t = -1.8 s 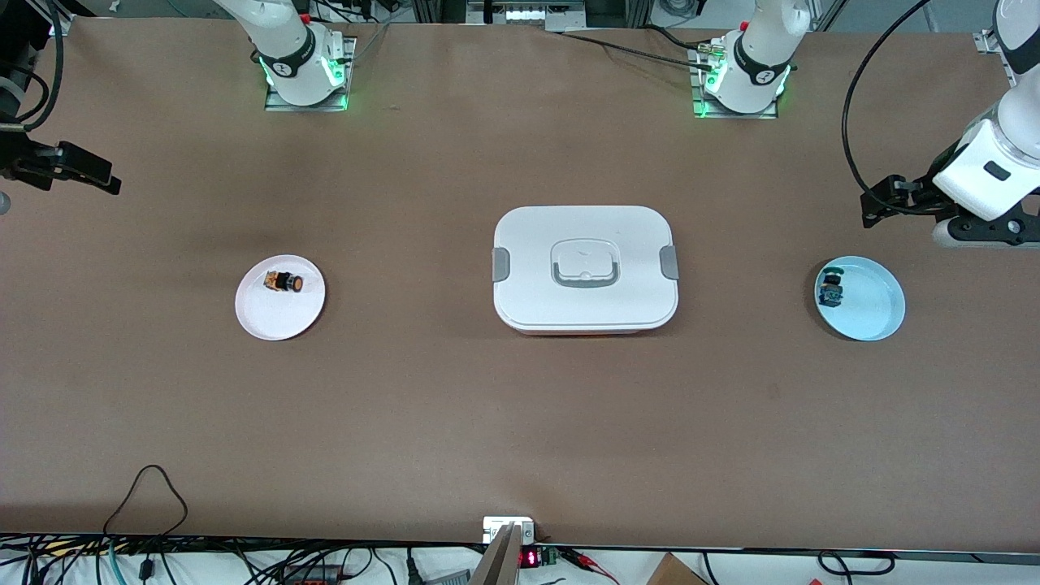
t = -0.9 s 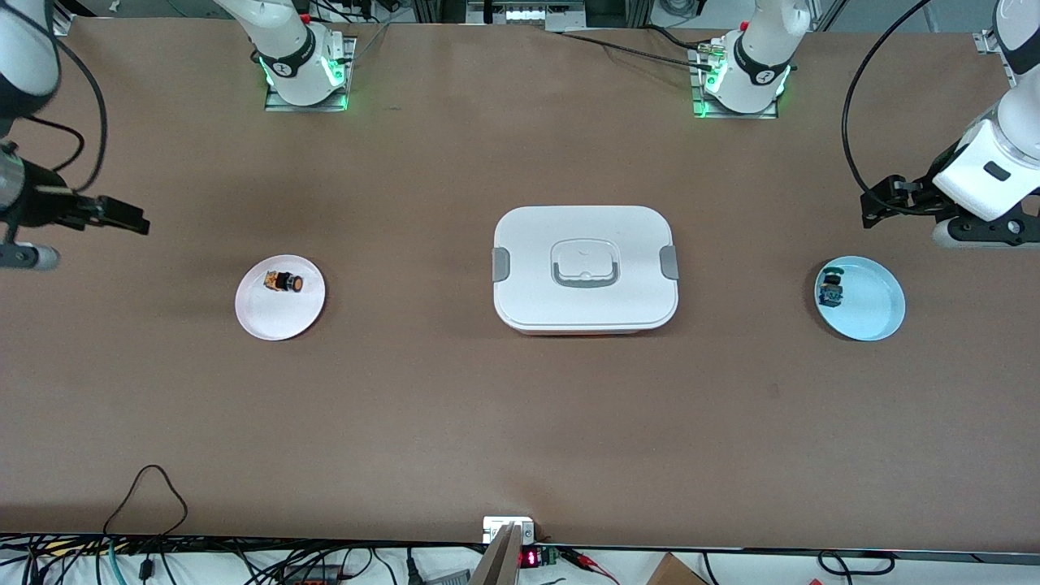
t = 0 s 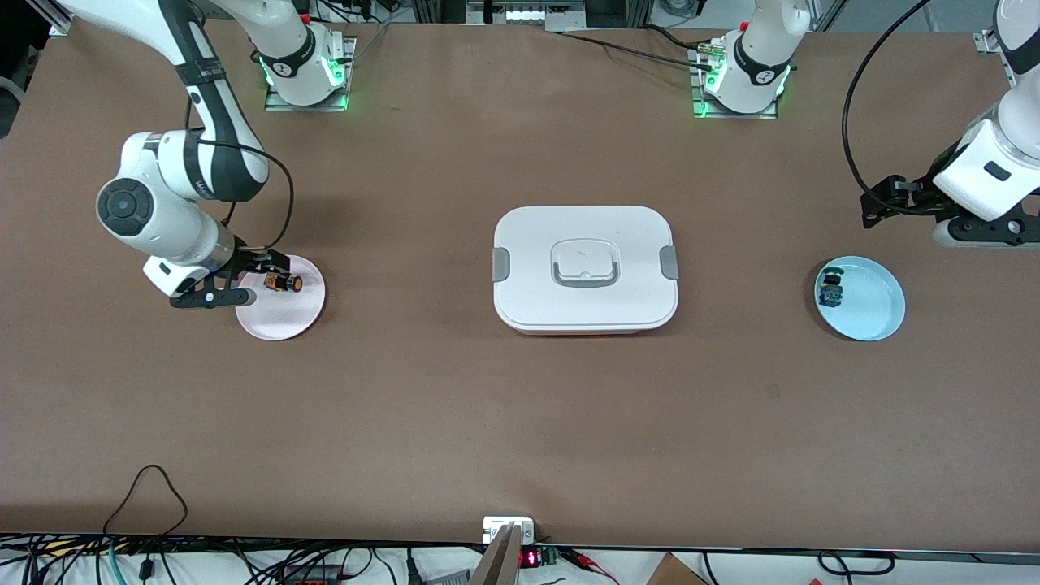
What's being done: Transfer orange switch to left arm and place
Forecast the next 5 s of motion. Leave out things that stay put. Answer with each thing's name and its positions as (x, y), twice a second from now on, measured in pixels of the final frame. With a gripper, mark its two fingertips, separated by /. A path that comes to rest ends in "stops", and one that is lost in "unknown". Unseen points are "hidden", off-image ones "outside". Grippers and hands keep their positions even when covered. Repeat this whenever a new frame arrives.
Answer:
orange and black switch: (283, 281) (283, 281) (283, 281) (283, 281) (283, 281) (283, 281) (270, 276) (254, 270) (267, 257) (327, 237) (424, 184)
robot's left gripper: (866, 223)/(933, 224) (866, 223)/(933, 224) (866, 223)/(933, 224) (866, 223)/(933, 224) (866, 223)/(933, 224) (867, 223)/(934, 224) (867, 223)/(934, 223) (828, 212)/(890, 217) (756, 191)/(802, 202) (691, 152)/(722, 167) (599, 153)/(616, 169)
robot's right gripper: (236, 276)/(281, 273) (246, 278)/(290, 275) (251, 282)/(294, 280) (258, 281)/(299, 280) (261, 280)/(301, 280) (269, 280)/(299, 281) (264, 278)/(295, 278) (234, 272)/(270, 270) (232, 275)/(274, 261) (313, 257)/(344, 222) (423, 212)/(433, 162)

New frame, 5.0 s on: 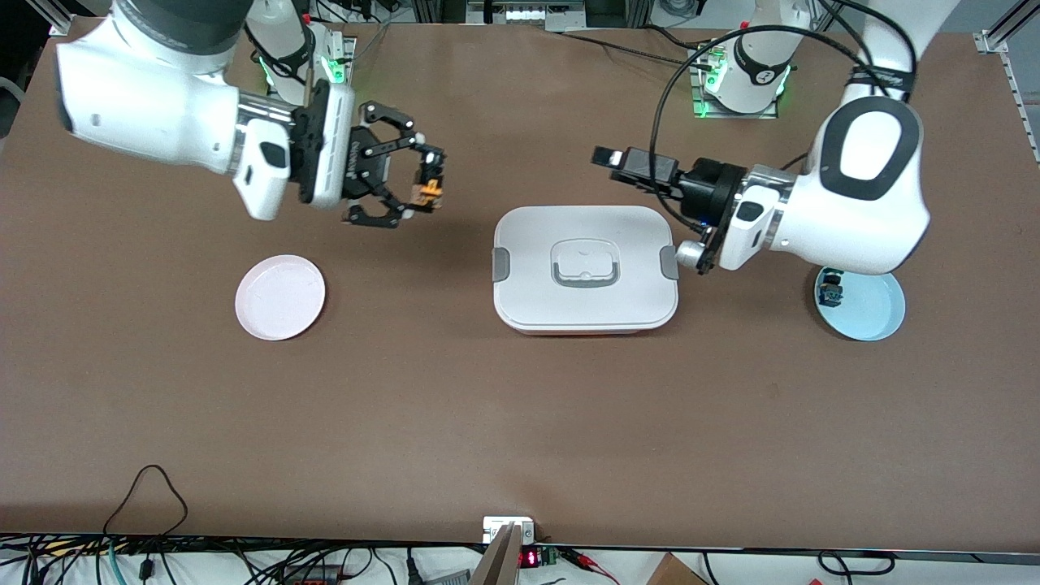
orange and black switch: (429, 182) (493, 145) (510, 144) (521, 143) (523, 143) (526, 142) (539, 148) (597, 181) hidden hidden hidden
robot's left gripper: (594, 154)/(611, 170) (516, 154)/(525, 160) (500, 135)/(507, 146) (516, 125)/(519, 133) (520, 127)/(521, 133) (520, 127)/(521, 134) (530, 136)/(537, 147) (585, 172)/(601, 186) (690, 212)/(705, 229) (794, 246)/(804, 265) (867, 270)/(874, 290)
robot's right gripper: (428, 209)/(437, 159) (502, 172)/(499, 120) (525, 165)/(522, 112) (532, 167)/(530, 114) (532, 167)/(530, 113) (531, 171)/(528, 108) (519, 181)/(517, 110) (386, 214)/(386, 144) (320, 237)/(331, 178) (262, 235)/(302, 214) (123, 233)/(184, 229)

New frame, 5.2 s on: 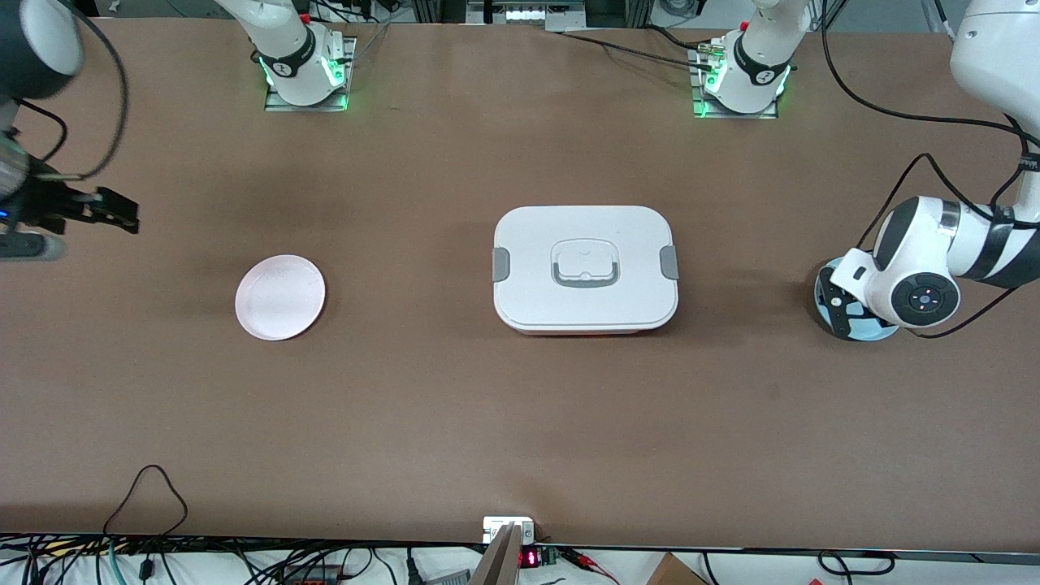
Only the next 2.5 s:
robot's left gripper: (867, 276)/(872, 296) (860, 276)/(865, 295) (877, 286)/(881, 305) (875, 282)/(882, 315) (882, 249)/(901, 295) (825, 221)/(868, 257)
robot's right gripper: (71, 229)/(138, 228) (49, 212)/(115, 215) (46, 192)/(112, 196) stops

